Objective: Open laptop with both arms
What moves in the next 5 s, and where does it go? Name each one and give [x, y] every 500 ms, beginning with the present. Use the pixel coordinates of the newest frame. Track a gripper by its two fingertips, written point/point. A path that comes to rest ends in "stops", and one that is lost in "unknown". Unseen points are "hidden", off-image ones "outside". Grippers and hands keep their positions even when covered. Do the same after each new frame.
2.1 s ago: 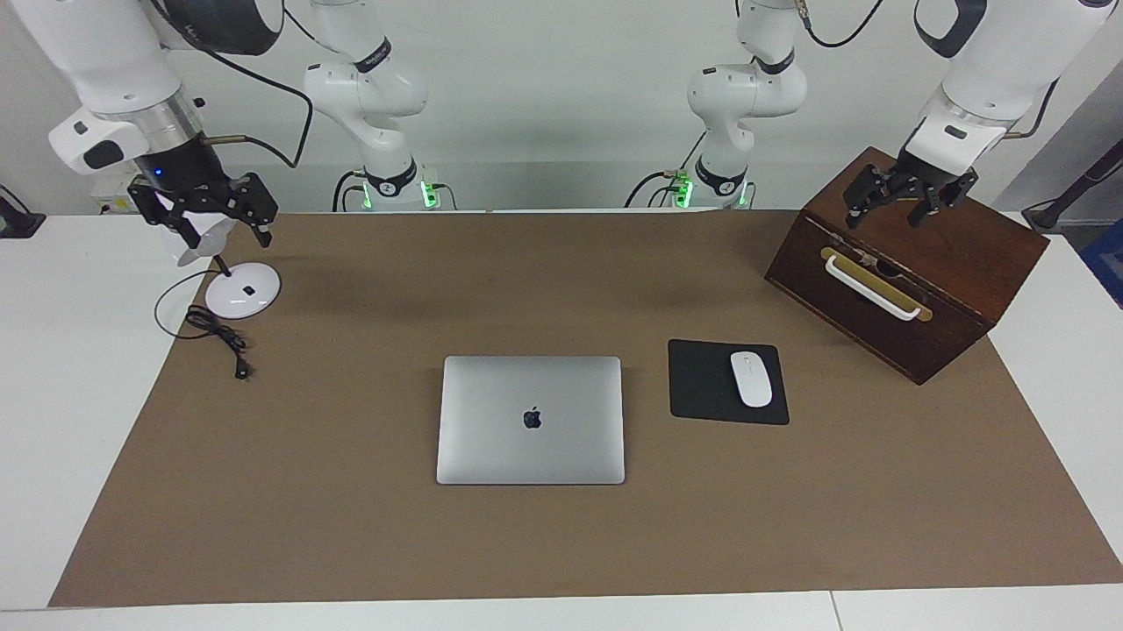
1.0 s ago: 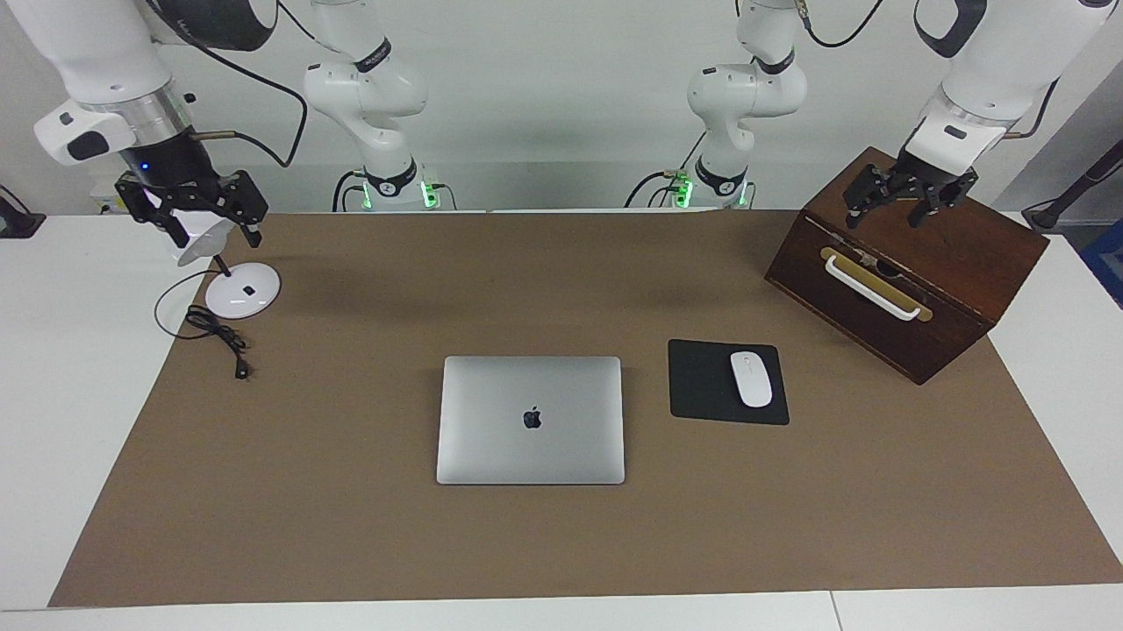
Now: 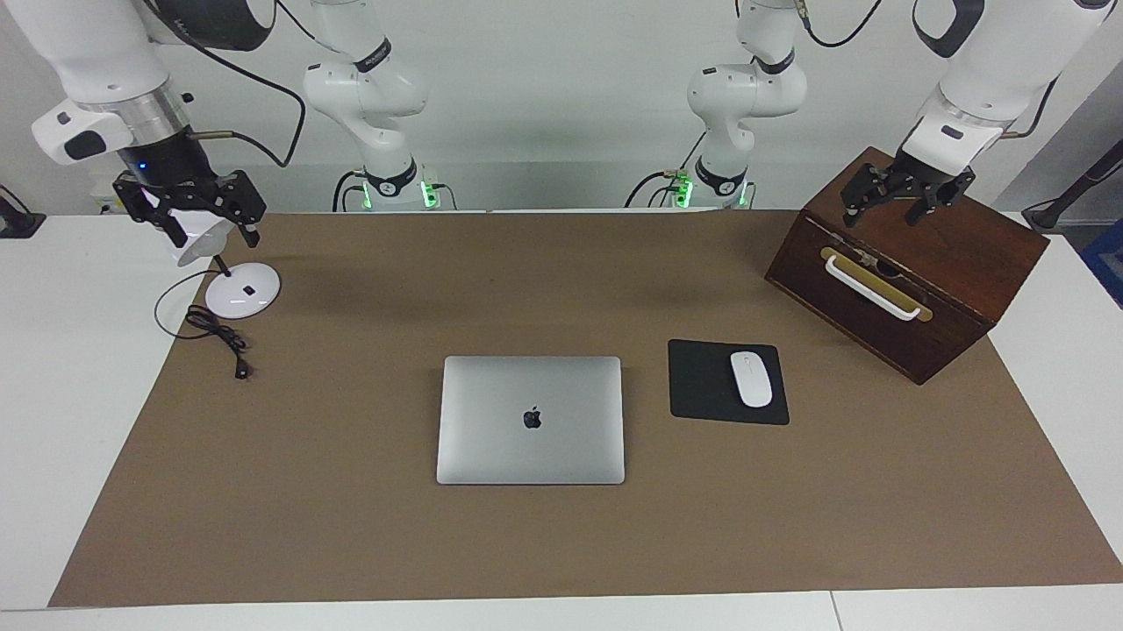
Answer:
robot's left gripper: [851, 228]/[904, 226] [866, 256]/[876, 256] [876, 269]/[876, 269] [795, 288]/[795, 288] [725, 279]/[725, 279] [684, 289]/[684, 289] [653, 319]/[653, 319] [637, 328]/[637, 329] [613, 339]/[613, 339] [605, 354]/[606, 354] [601, 368]/[601, 368]
robot's right gripper: [199, 244]/[263, 243] [371, 245]/[417, 251] [462, 280]/[494, 284] [500, 311]/[521, 309] [513, 308]/[528, 306] [529, 288]/[542, 289] [531, 290]/[544, 290] [533, 300]/[545, 303] [533, 311]/[545, 319] [530, 323]/[542, 333] [522, 339]/[535, 350]

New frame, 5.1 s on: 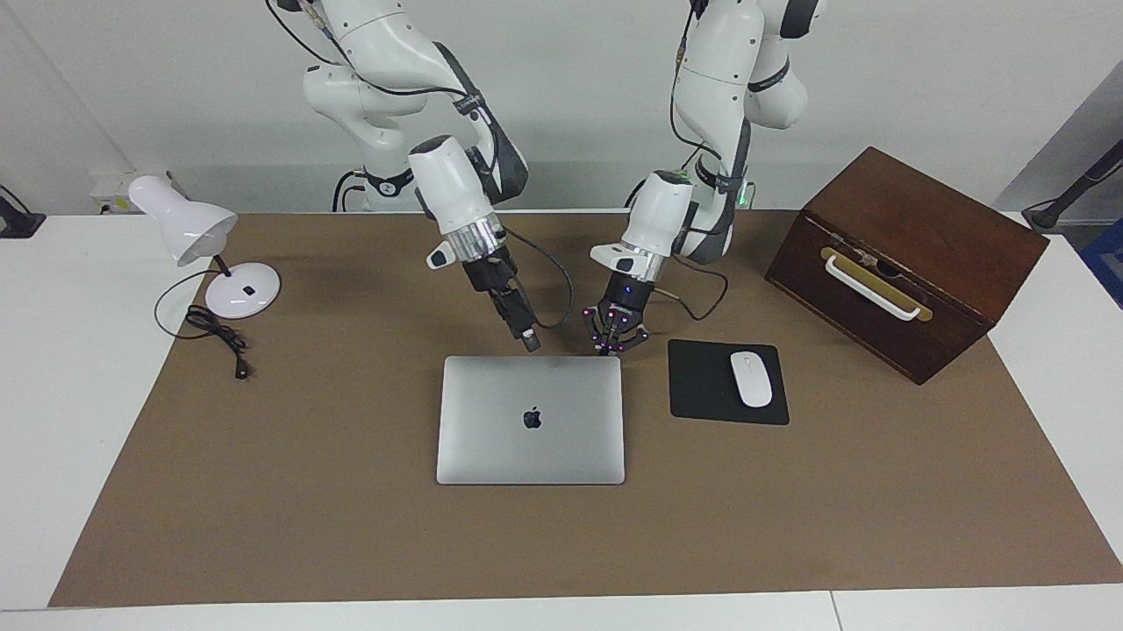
robot's right gripper: [523, 341]/[536, 352] [528, 355]/[540, 368] [539, 348]/[552, 361] [540, 345]/[553, 357] [536, 349]/[548, 361] [533, 364]/[545, 375] [533, 368]/[546, 381] [538, 379]/[551, 395] [542, 395]/[555, 415] [544, 408]/[557, 431] [536, 422]/[547, 449]

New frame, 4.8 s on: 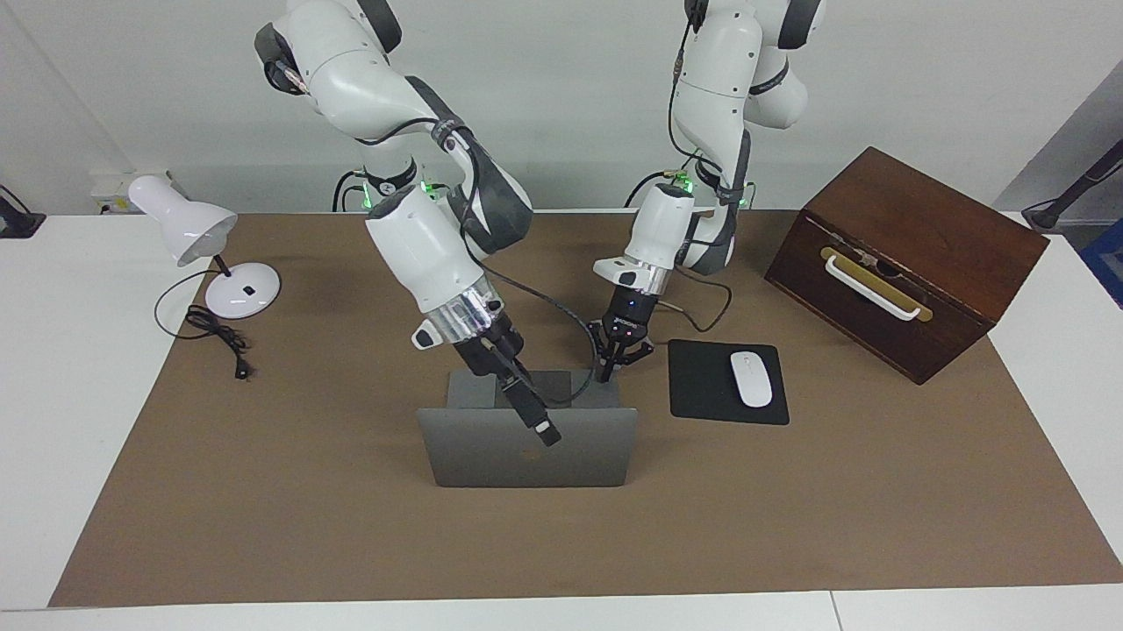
robot's left gripper: [606, 381]/[607, 381] [606, 381]/[607, 381] [606, 381]/[607, 381] [612, 388]/[612, 388] [639, 388]/[640, 389] [674, 360]/[675, 360] [745, 312]/[766, 315] [812, 275]/[867, 276] [854, 244]/[907, 240] [852, 232]/[906, 227] [859, 231]/[914, 226]
robot's right gripper: [541, 415]/[552, 441] [533, 429]/[542, 457] [534, 429]/[544, 457] [493, 360]/[516, 386] [328, 267]/[378, 274] [196, 274]/[265, 271] [205, 275]/[273, 273] [202, 277]/[267, 276] [217, 271]/[280, 272] stops

